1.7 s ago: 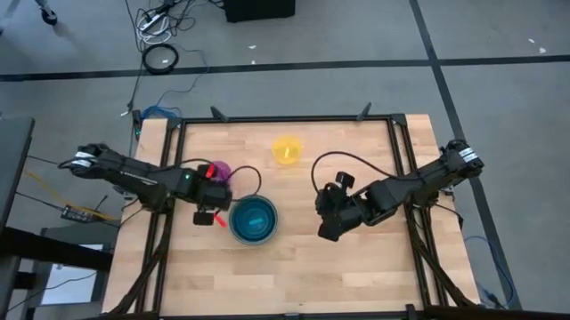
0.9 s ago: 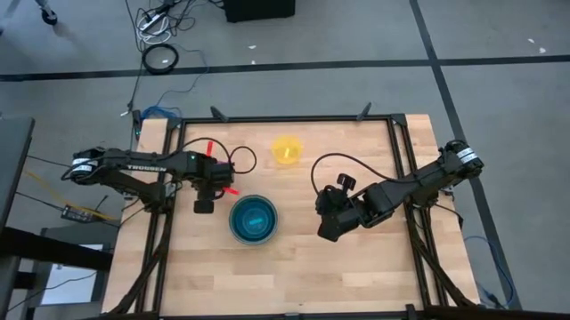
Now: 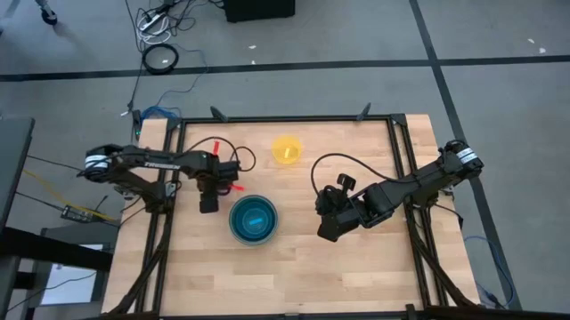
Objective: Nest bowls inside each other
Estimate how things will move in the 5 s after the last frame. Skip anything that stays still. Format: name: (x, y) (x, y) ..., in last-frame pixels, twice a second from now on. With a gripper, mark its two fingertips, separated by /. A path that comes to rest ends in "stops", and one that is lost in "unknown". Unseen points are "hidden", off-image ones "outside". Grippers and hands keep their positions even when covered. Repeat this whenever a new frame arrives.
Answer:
purple bowl: hidden hidden hidden (245, 202) (250, 217) stops
robot's left gripper: (211, 190)/(212, 197) (213, 194)/(213, 194) (238, 182)/(238, 182) (247, 223)/(247, 223) (252, 235)/(253, 238) (253, 233)/(253, 238) (253, 235)/(254, 240) (257, 209)/(258, 214) (242, 184)/(243, 190) stops
robot's right gripper: (319, 208)/(322, 200) (319, 208)/(322, 200) (321, 206)/(324, 199) (326, 200)/(329, 194) (326, 200)/(329, 194) (326, 200)/(329, 193) (325, 199)/(329, 193) (298, 178)/(301, 172) (280, 167)/(282, 162) (279, 164)/(283, 156) (283, 167)/(286, 161)

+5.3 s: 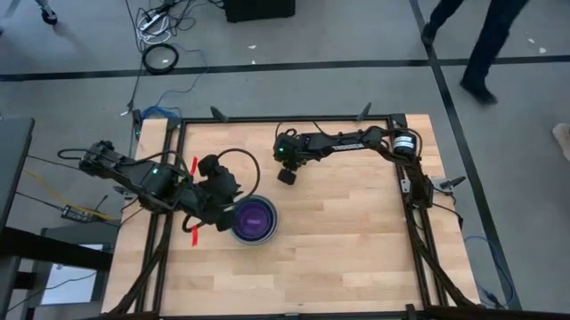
yellow bowl: hidden (276, 177) (254, 209) (252, 213) (251, 219) stops
robot's left gripper: (241, 186)/(242, 191) (238, 182)/(240, 187) (244, 176)/(246, 181) (245, 176)/(247, 181) (244, 176)/(247, 181) (240, 181)/(242, 186) (202, 143)/(204, 149) (184, 114)/(186, 121) (196, 128)/(198, 133) (180, 133)/(182, 138) (186, 142)/(188, 146)
robot's right gripper: (286, 164)/(286, 164) (273, 203)/(273, 203) (252, 230)/(252, 230) (254, 232)/(254, 231) (258, 236)/(258, 229) (265, 243)/(262, 234) (340, 186)/(335, 175) (363, 133)/(360, 122) (337, 129)/(333, 120) (373, 140)/(369, 130) (391, 145)/(388, 135)

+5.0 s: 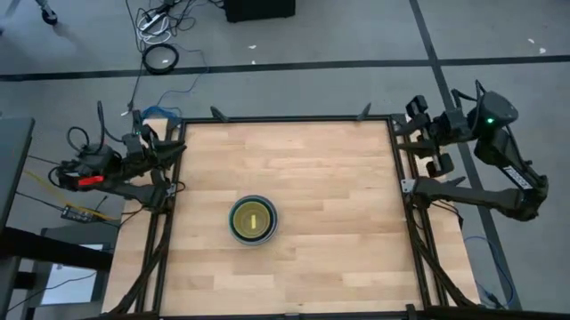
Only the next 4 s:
robot's left gripper: (186, 142)/(188, 146) (187, 141)/(189, 146) (187, 141)/(189, 145) (197, 149)/(199, 153) (207, 157)/(209, 161) (214, 165)/(216, 169) stops
robot's right gripper: (391, 145)/(388, 135) (372, 158)/(367, 150) (398, 185)/(390, 178) (379, 184)/(373, 177) (361, 183)/(358, 176) (353, 187)/(351, 181) stops

